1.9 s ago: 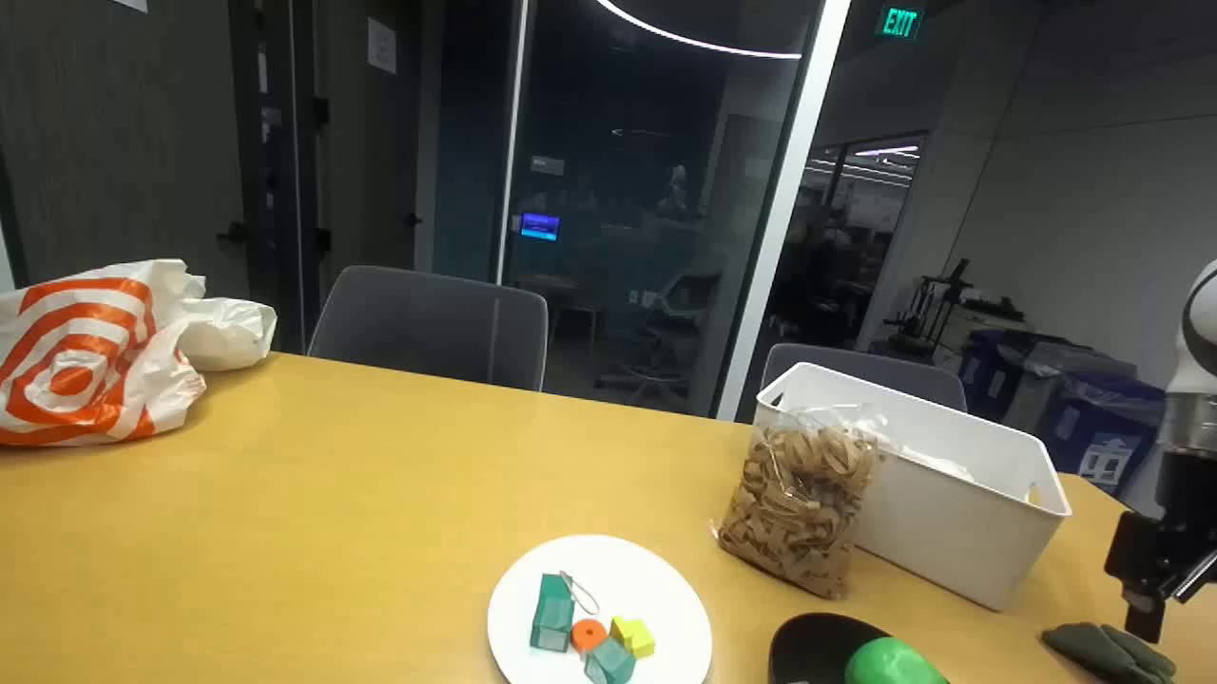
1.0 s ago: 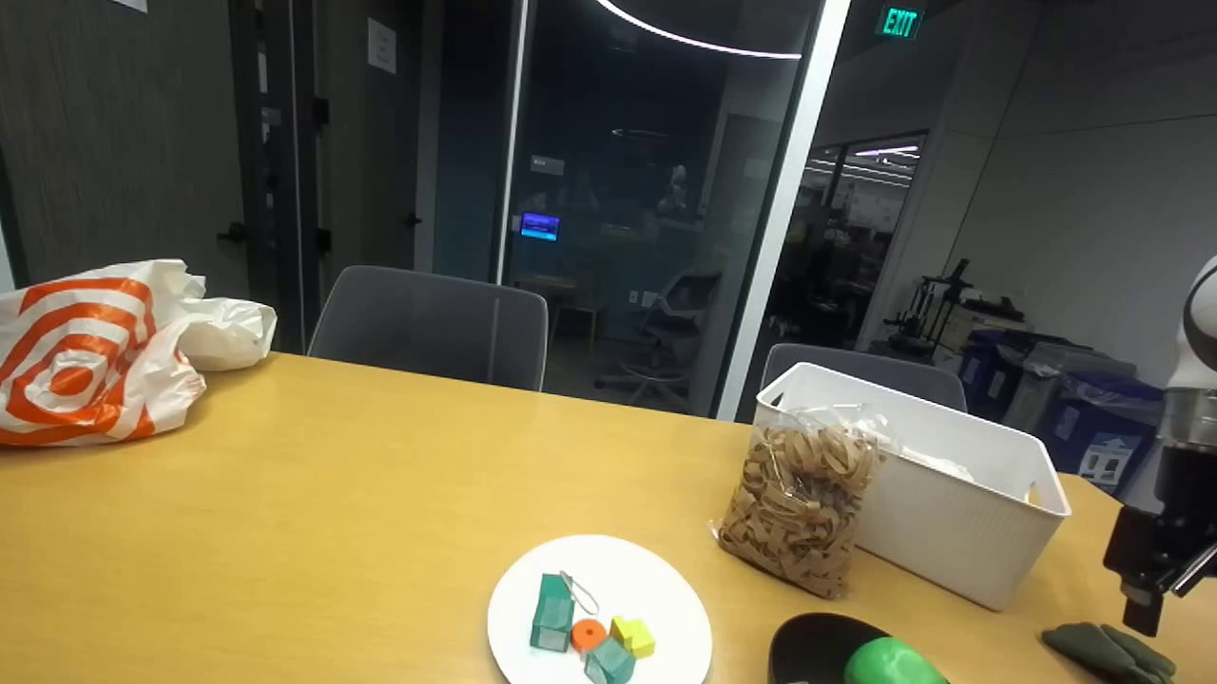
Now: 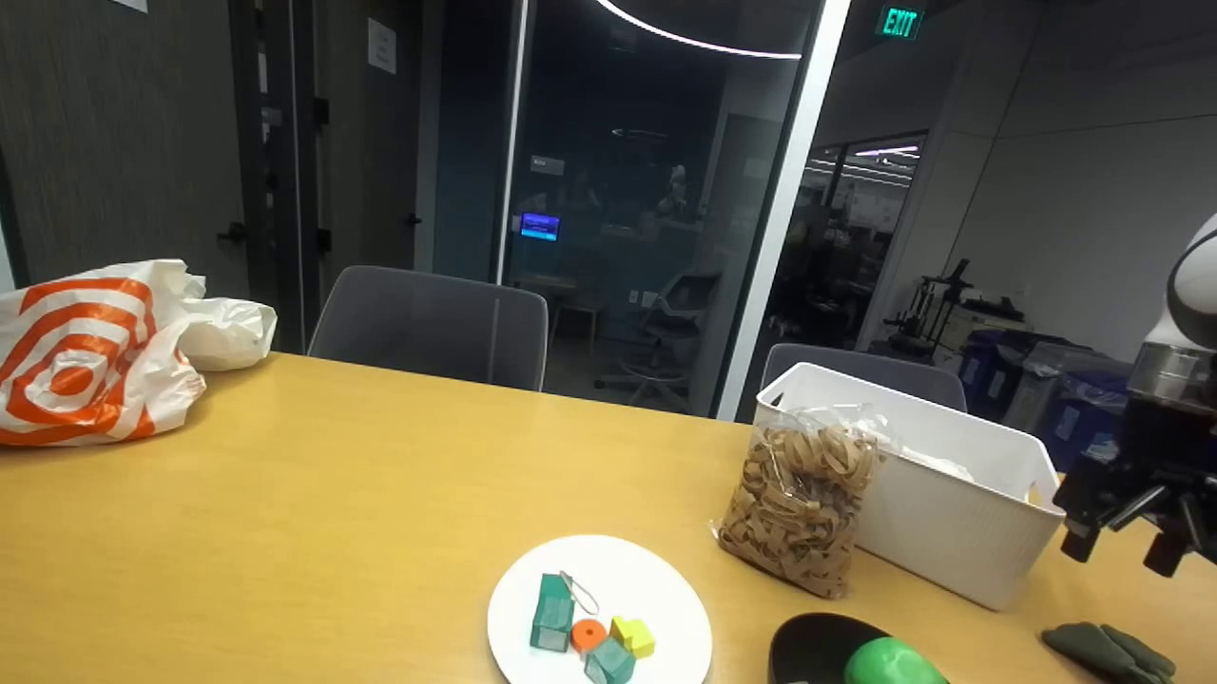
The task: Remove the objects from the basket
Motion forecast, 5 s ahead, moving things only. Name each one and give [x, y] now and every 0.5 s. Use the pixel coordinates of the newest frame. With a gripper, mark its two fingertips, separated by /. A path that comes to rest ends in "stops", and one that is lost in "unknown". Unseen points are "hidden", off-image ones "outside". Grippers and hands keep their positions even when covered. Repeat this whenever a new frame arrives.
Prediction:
pink cloth: hidden hidden hidden hidden hidden hidden hidden [903, 477] [926, 443] [1022, 378] [1119, 313]
gripper: [1159, 574]/[1081, 563] [1027, 473]/[963, 458] [962, 490]/[905, 478] [934, 505]/[880, 495] [931, 513]/[878, 505] [915, 520]/[883, 515] [902, 512]/[892, 510] [910, 486]/[900, 485] [947, 446]/[937, 444] [1031, 406]/[1021, 402] [1154, 358]/[1142, 353]

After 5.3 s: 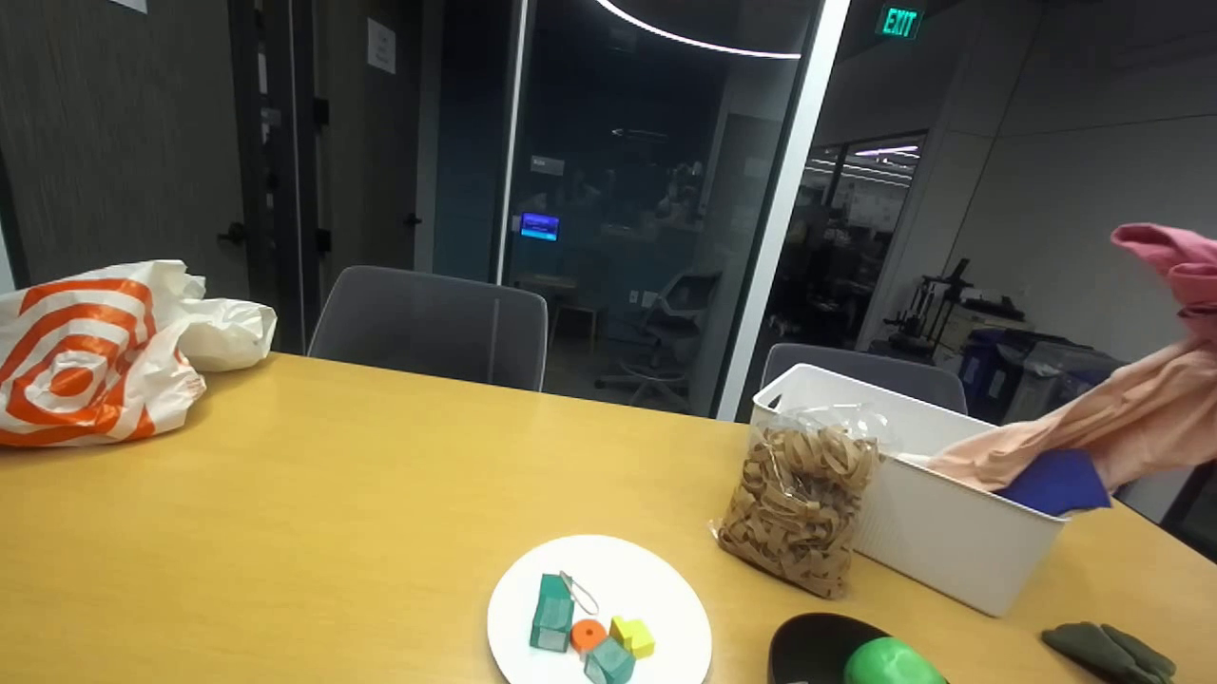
pink cloth: [1183, 270] hidden hidden hidden hidden [1198, 618] [1179, 663] [1179, 663] [1177, 664] [1173, 664] [1182, 651]
peach printed shirt: [1118, 422] [1134, 463] hidden hidden hidden [1190, 667] hidden hidden hidden hidden hidden
gripper: outside outside outside outside outside outside outside outside outside/[1196, 674] outside [1213, 668]/[1205, 668]

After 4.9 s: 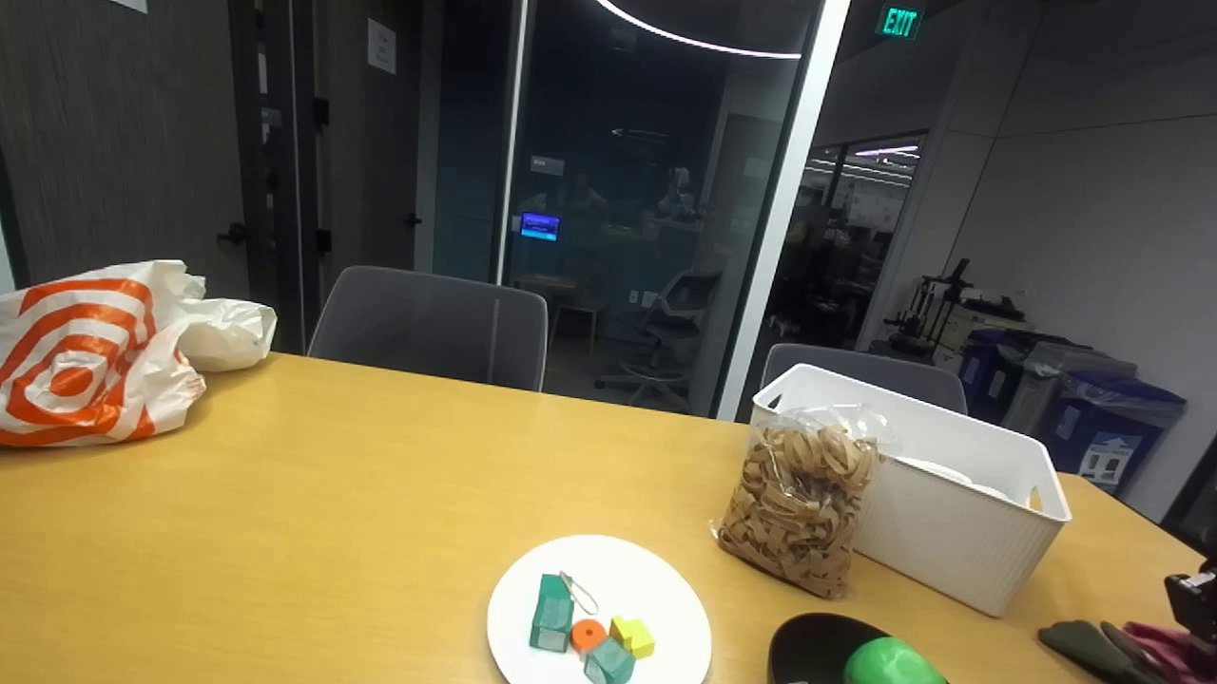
pink cloth: [1179, 657] [1196, 627] hidden hidden [1143, 585] [1090, 584] [1067, 604] [1038, 641] [1046, 646] [1040, 646] [1027, 646]
gripper: [1214, 675]/[1201, 674] outside outside outside outside outside [1139, 568]/[1140, 564] [1088, 637]/[1087, 636] [1111, 633]/[1110, 632] [1143, 610]/[1131, 615] [1166, 586]/[1106, 594]

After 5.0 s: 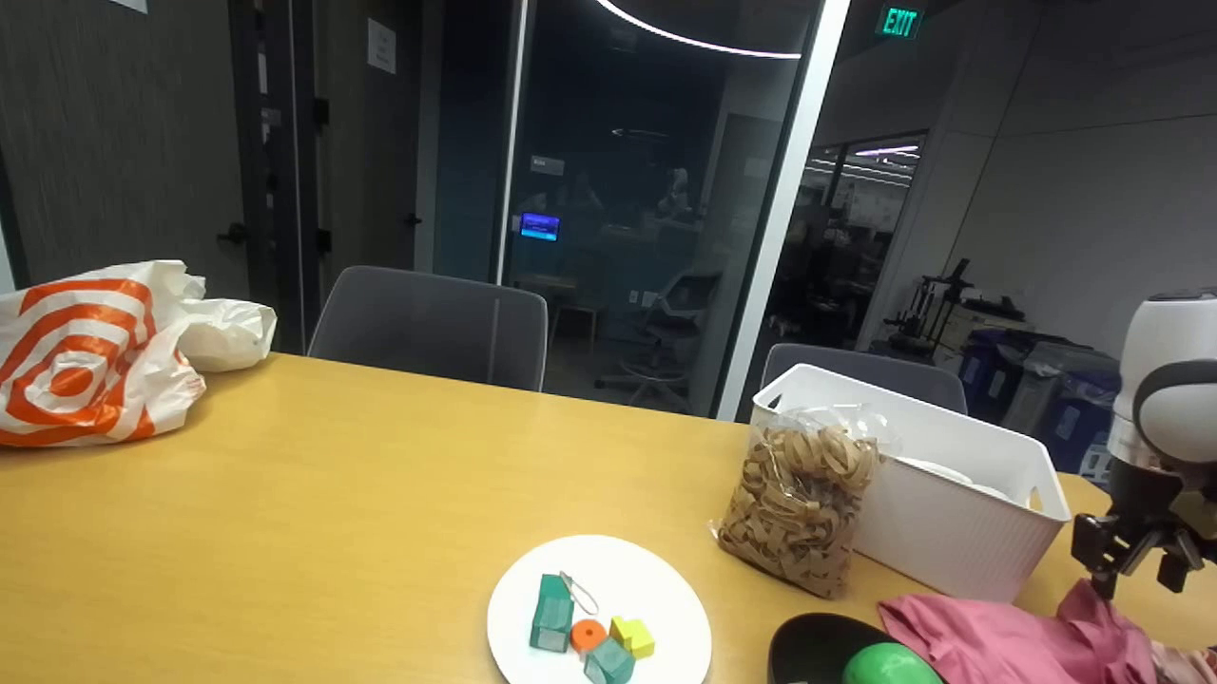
pink cloth: [1027, 646] [1027, 646] [1025, 647] [1014, 650] [1000, 650] [984, 650] stops
gripper: [1166, 586]/[1106, 594] [1138, 578]/[1061, 567] [1122, 634]/[1055, 625] [1079, 677]/[1023, 682] outside outside outside outside outside [1063, 642]/outside [1173, 631]/[1143, 669]

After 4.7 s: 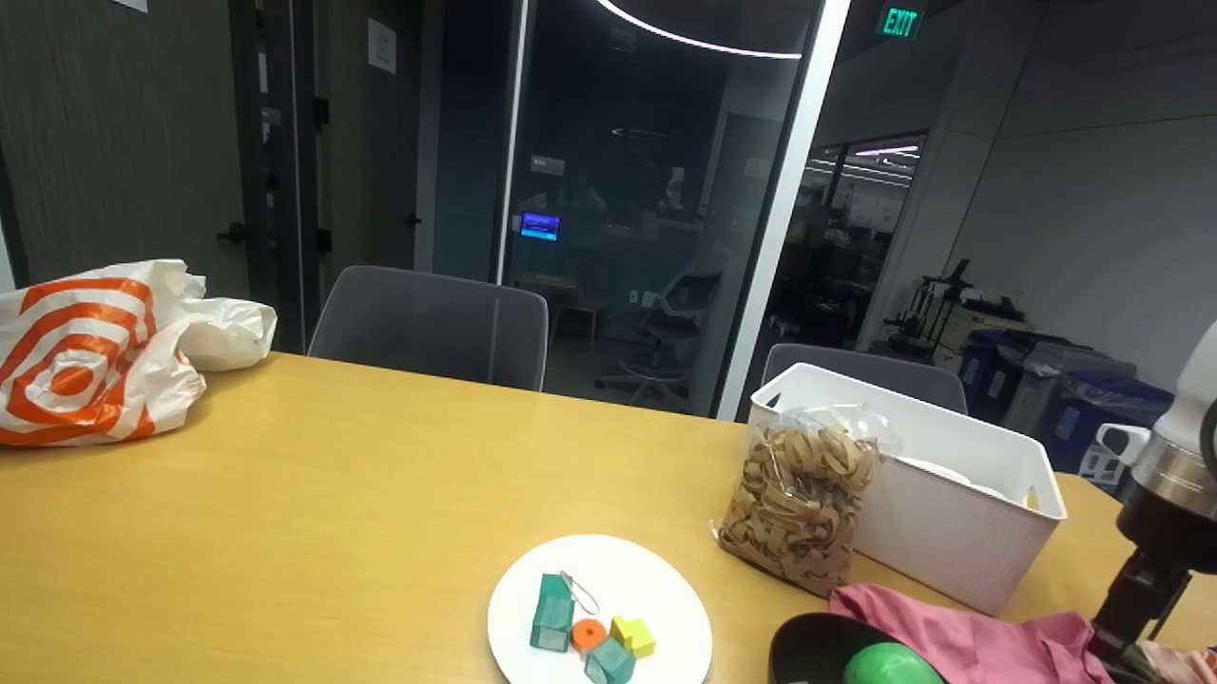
red plush vegetable with green leaves: [1129, 665] [1129, 665] [1130, 666] [1133, 667] [1129, 609] [1125, 552] [1106, 508] [1047, 505] [988, 501] [954, 497] [947, 494]
gripper: [1125, 618]/[1100, 657] [1189, 653]/outside outside outside outside [1157, 604]/[1152, 608] [1111, 481]/[1104, 487] [1048, 413]/[1039, 419] [1060, 417]/[1020, 435] [1085, 434]/[1029, 456] [1185, 539]/[1118, 558]

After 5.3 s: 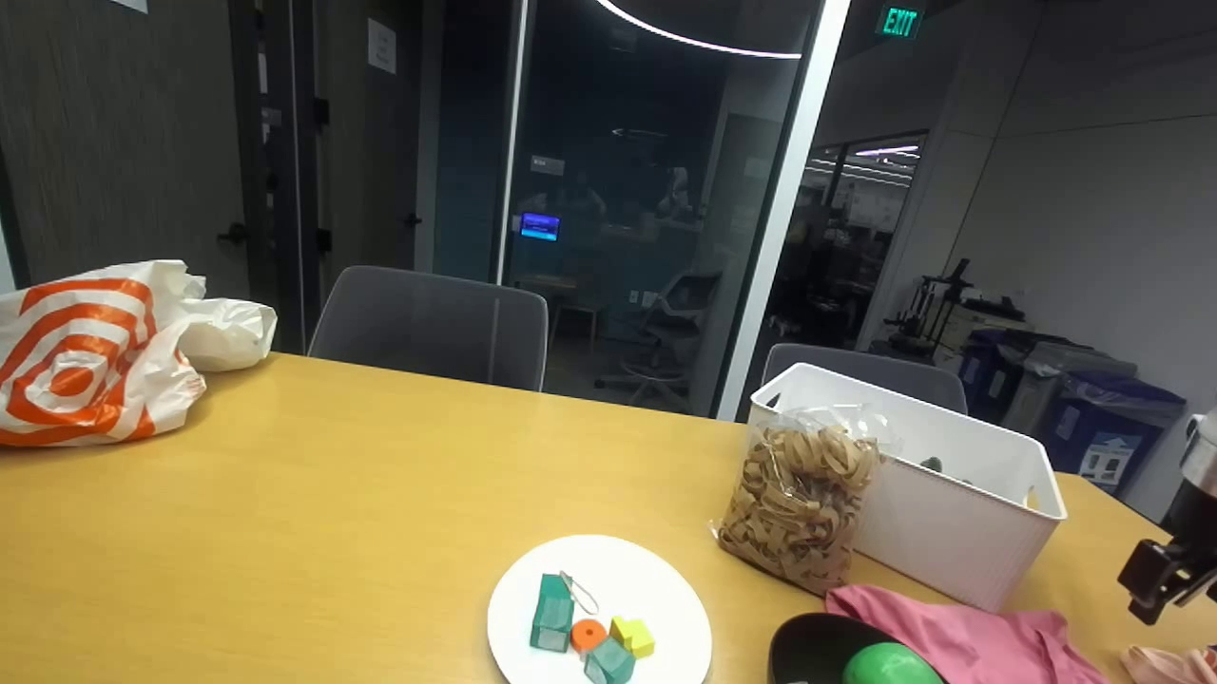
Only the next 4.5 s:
peach printed shirt: [1179, 671] [1179, 671] [1177, 671] [1175, 671] hidden hidden hidden [1165, 653] [1147, 637] [1147, 637]
gripper: [1215, 601]/[1143, 617] outside outside outside outside outside outside [1124, 606]/[1116, 601] [1148, 576]/[1092, 545] [1215, 586]/[1121, 543]

